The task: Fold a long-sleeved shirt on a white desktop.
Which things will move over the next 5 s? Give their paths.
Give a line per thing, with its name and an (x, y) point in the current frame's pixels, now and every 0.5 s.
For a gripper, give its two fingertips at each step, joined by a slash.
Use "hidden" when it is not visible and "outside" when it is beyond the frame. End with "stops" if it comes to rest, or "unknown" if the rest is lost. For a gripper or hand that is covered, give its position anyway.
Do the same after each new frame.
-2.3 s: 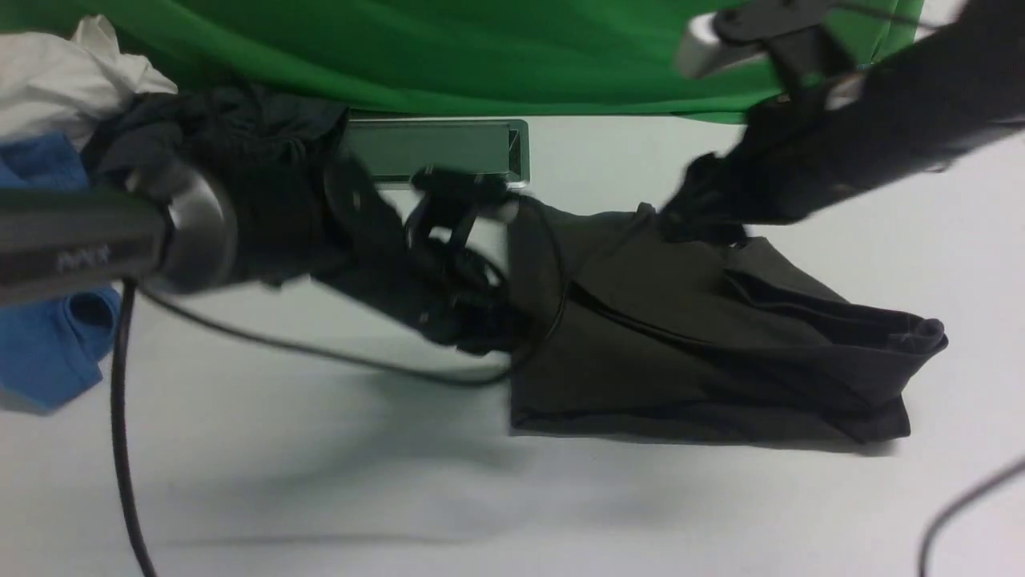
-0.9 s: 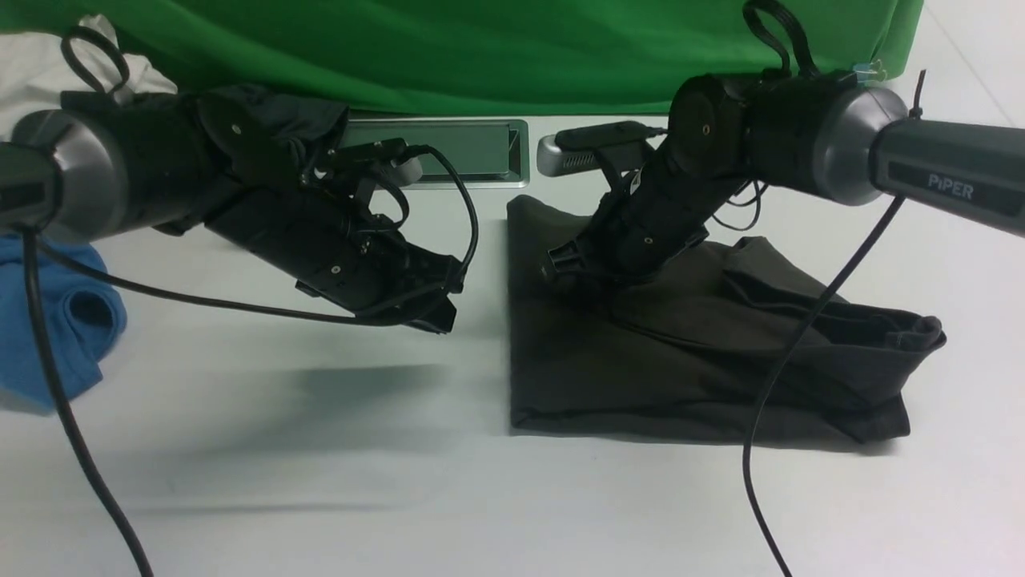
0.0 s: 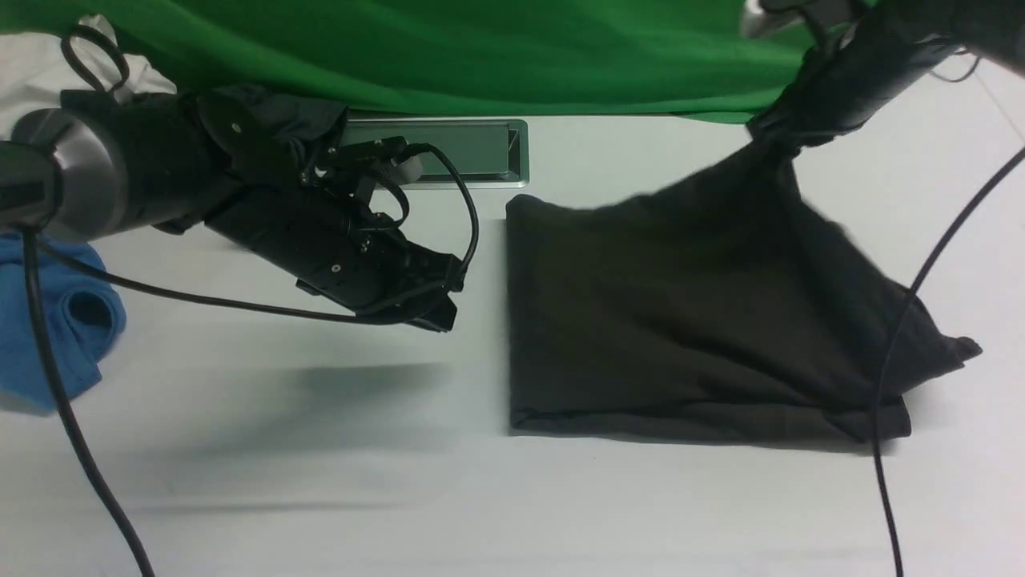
dark gray long-sleeved shirt: (708, 311) (708, 322) (710, 322) (607, 323) (568, 326) (559, 327) (552, 330) (541, 336) (530, 341) (492, 356) (492, 356)
robot's left gripper: (446, 319)/(448, 319) (455, 316)/(460, 316) (478, 330)/(512, 331) (329, 228)/(368, 227) (310, 221)/(350, 219) (300, 240)/(340, 239) (293, 319)/(357, 315) (352, 336)/(392, 332) (341, 351)/(351, 348) (287, 406)/(321, 397) (237, 325)/(320, 313)
robot's right gripper: (784, 142)/(789, 140) (848, 106)/(903, 87) (748, 264)/(751, 263) (616, 366)/(618, 364) (537, 350)/(540, 349) (781, 17)/(786, 15) (791, 339)/(805, 329) (820, 304)/(842, 292) (840, 255)/(878, 242) (833, 228)/(872, 220) outside

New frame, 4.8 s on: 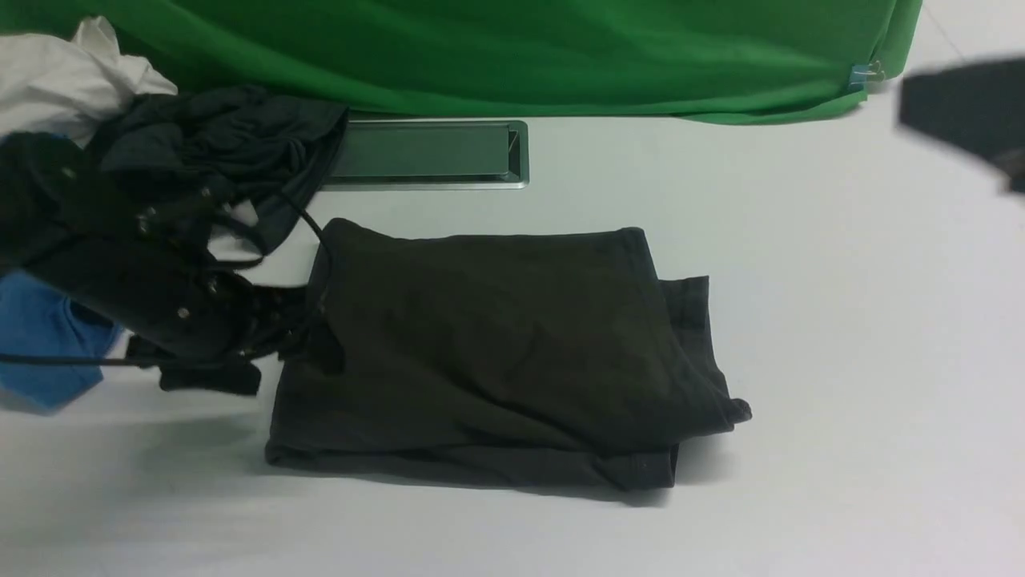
robot's left gripper: (263, 387)/(338, 369) (157, 262)/(254, 283) (92, 405)/(121, 430) (93, 379)/(96, 382) outside (39, 488)/(43, 488) (42, 492)/(46, 492) (42, 492)/(45, 492) (43, 494)/(46, 494) (46, 492)/(50, 492) (35, 485)/(39, 485)
robot's right gripper: (905, 110)/(947, 101) outside outside outside outside outside outside outside outside outside outside

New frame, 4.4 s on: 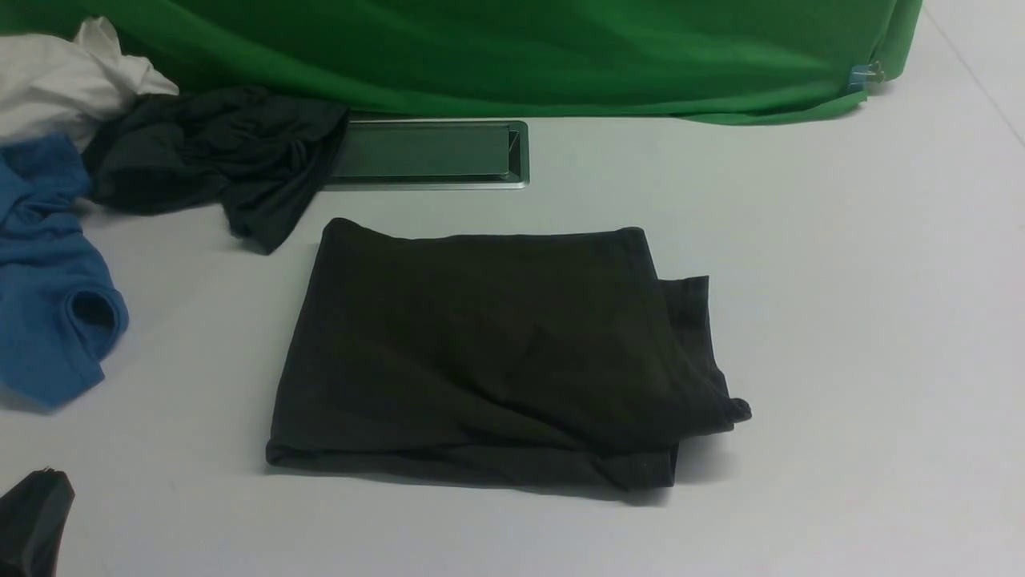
robot's left gripper: (46, 492)/(50, 492) (45, 491)/(48, 491) (22, 469)/(26, 469) stops

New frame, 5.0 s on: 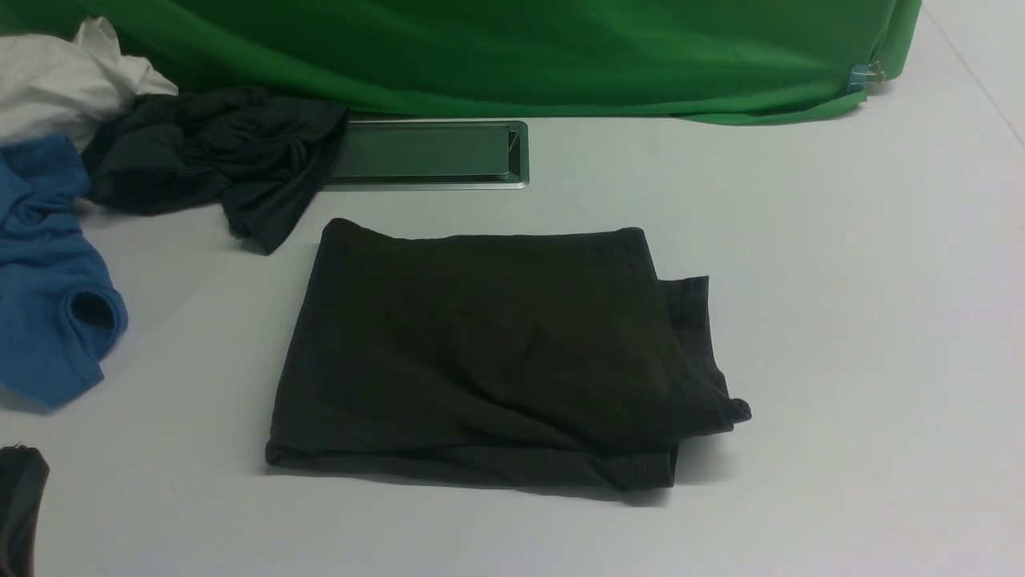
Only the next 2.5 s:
robot's left gripper: (18, 467)/(23, 468) (18, 467)/(23, 468) (31, 485)/(35, 486) (35, 489)/(39, 490) stops

